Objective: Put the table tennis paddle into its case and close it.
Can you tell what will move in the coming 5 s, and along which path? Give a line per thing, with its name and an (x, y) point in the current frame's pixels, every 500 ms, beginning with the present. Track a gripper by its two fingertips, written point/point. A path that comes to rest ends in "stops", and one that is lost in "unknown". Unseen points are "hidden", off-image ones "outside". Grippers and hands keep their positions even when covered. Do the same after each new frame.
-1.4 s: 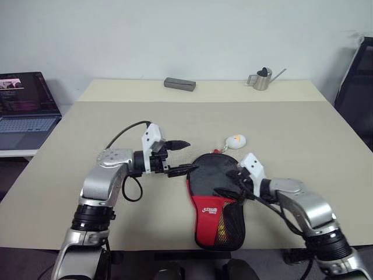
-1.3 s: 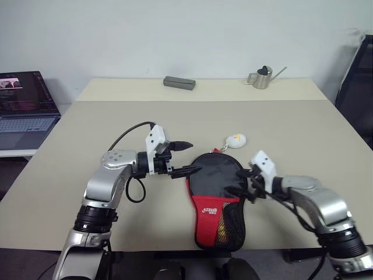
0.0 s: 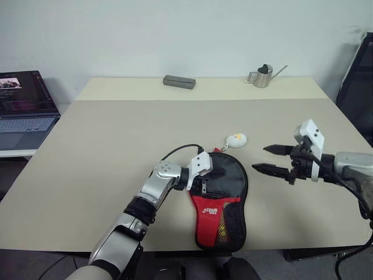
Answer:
red and black paddle case: (219, 199) (219, 199) (219, 199) (219, 200) (219, 200) (220, 200) (220, 201) (221, 201) (224, 203) (226, 205) (228, 207)
white plush zipper charm: (236, 141) (236, 141) (236, 141) (238, 142) (243, 144) (248, 146) (262, 154) (268, 173) (279, 193) (283, 217) (282, 234)
left gripper: (226, 171)/(229, 195) (226, 172)/(229, 195) (226, 172)/(230, 195) (226, 172)/(230, 195) (226, 172)/(230, 196) (226, 173)/(230, 196) (227, 173)/(230, 196) (228, 174)/(231, 197) (232, 176)/(235, 200) (234, 177)/(236, 201) (237, 179)/(238, 204)
right gripper: (263, 149)/(252, 166) (247, 130)/(233, 141) (237, 129)/(225, 137) (238, 135)/(227, 142) (242, 137)/(234, 144) (246, 139)/(240, 146) (261, 147)/(255, 154) (269, 168)/(262, 174) (279, 188)/(272, 196) (280, 210)/(275, 222) (278, 226)/(273, 241)

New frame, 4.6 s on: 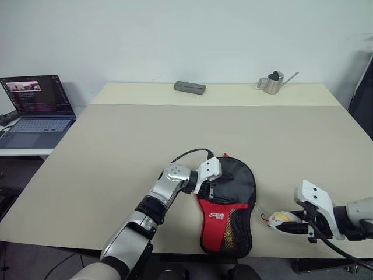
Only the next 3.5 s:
white plush zipper charm: (284, 222) (282, 237) (279, 270) (270, 275) (252, 274) (240, 267) (239, 265) (239, 262)
left gripper: (234, 177)/(237, 201) (237, 180)/(239, 204) (235, 179)/(238, 203) (235, 179)/(238, 203) (235, 179)/(238, 203) (226, 175)/(230, 199) (202, 166)/(210, 189) (179, 158)/(189, 179)
right gripper: (280, 214)/(275, 227) (278, 229)/(273, 244) (272, 262)/(273, 279) (263, 267)/(265, 279) (255, 268)/(262, 279) (252, 247)/(259, 261) (253, 201)/(254, 215) (254, 155)/(250, 169)

